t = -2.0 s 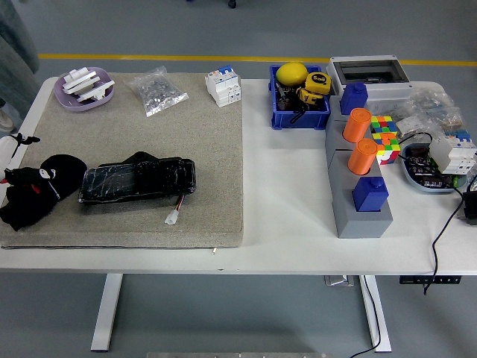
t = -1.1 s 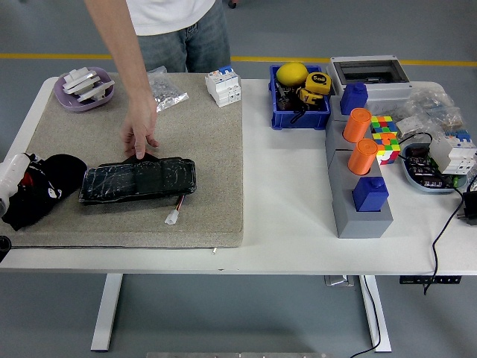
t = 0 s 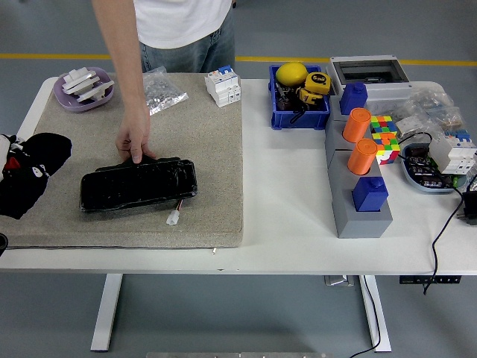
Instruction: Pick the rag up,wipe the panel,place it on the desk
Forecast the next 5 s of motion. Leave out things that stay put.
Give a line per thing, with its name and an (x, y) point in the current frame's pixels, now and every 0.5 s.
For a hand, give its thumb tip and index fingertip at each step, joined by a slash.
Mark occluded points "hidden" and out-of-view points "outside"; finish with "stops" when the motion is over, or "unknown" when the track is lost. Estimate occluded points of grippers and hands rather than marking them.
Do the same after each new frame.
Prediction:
black rag with red patch: (31, 173) (41, 175) (81, 187) (120, 187) (156, 188) (174, 192) (149, 186) (109, 184) (73, 184) (70, 185) (106, 182)
left robot hand: (45, 172)/(25, 145) (54, 175)/(28, 151) (94, 188)/(73, 163) (134, 189)/(118, 161) (169, 192)/(158, 162) (187, 195)/(177, 165) (162, 190)/(147, 161) (123, 186)/(105, 160) (88, 184)/(65, 160) (84, 185)/(61, 160) (117, 184)/(100, 158)

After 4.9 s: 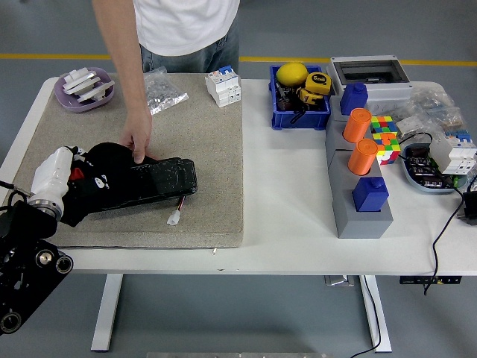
black rag with red patch: (96, 181) (143, 183) (178, 191) (170, 190) (136, 190) (95, 188) (68, 188) (104, 184) (153, 187) (180, 188) (160, 184)
left robot hand: (107, 183)/(89, 158) (155, 187)/(142, 157) (191, 195)/(181, 164) (183, 194)/(172, 164) (150, 194)/(133, 166) (111, 191)/(88, 166) (85, 189)/(60, 166) (119, 187)/(98, 162) (166, 192)/(152, 162) (194, 192)/(182, 161) (174, 188)/(158, 159)

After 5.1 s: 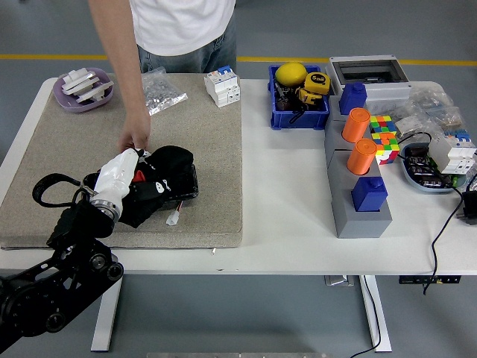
black rag with red patch: (154, 183) (112, 181) (70, 180) (44, 176) (46, 177) (54, 179) stops
left robot hand: (168, 187)/(151, 158) (126, 185)/(107, 158) (85, 180)/(61, 156) (61, 174)/(34, 154) (62, 175)/(38, 154) (69, 180)/(51, 154) (63, 171)/(44, 139) (69, 137)/(40, 113) (57, 98)/(54, 88) (24, 100)/(32, 71) (4, 97)/(16, 67)

